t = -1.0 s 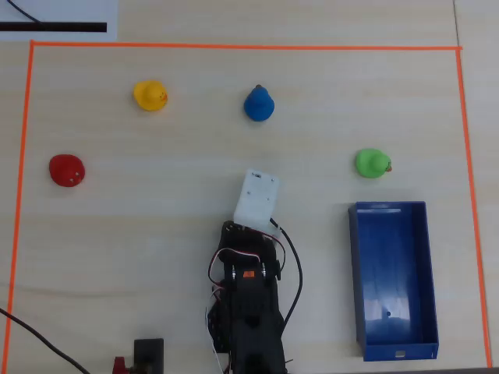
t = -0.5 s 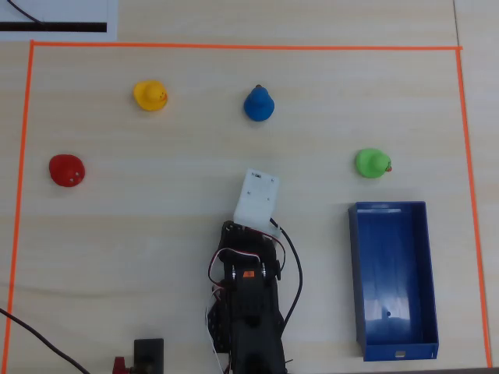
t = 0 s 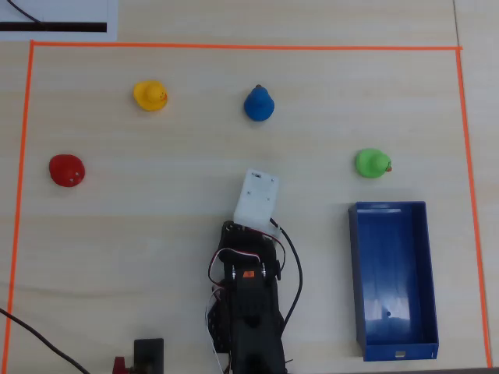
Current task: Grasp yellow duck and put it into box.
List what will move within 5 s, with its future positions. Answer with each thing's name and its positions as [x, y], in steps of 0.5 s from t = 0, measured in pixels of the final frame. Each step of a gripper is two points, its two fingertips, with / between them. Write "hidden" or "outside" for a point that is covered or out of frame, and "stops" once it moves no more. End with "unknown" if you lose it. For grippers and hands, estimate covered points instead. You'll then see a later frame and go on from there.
yellow rubber duck: [150, 95] [150, 95] [150, 95] [150, 95] [150, 95] [150, 95] hidden [151, 95] [175, 90] [372, 202] [436, 248]
gripper: [244, 230]/[236, 228] [244, 230]/[236, 228] [244, 231]/[239, 229] [237, 196]/[194, 182] [176, 133]/[128, 110] [164, 114]/[119, 89] [164, 102]/[120, 78] [173, 101]/[156, 91] [189, 91]/[185, 87] [458, 183]/[456, 178] [431, 276]/[430, 270]

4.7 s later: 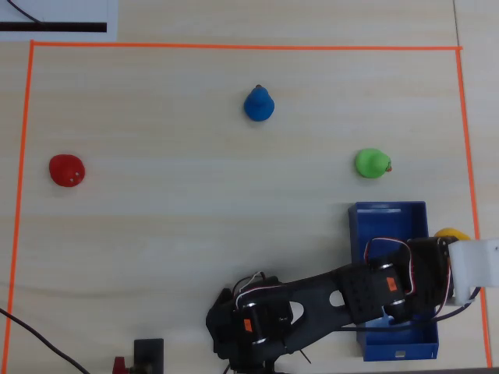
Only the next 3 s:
yellow rubber duck: [451, 246] [426, 249] [400, 253] [400, 276] [406, 305] stops
gripper: [461, 257]/[460, 251] [426, 270]/[425, 265] [419, 268]/[417, 258] [428, 249]/[428, 247] [265, 190]/[265, 190] [248, 231]/[248, 231] [249, 231]/[247, 231]

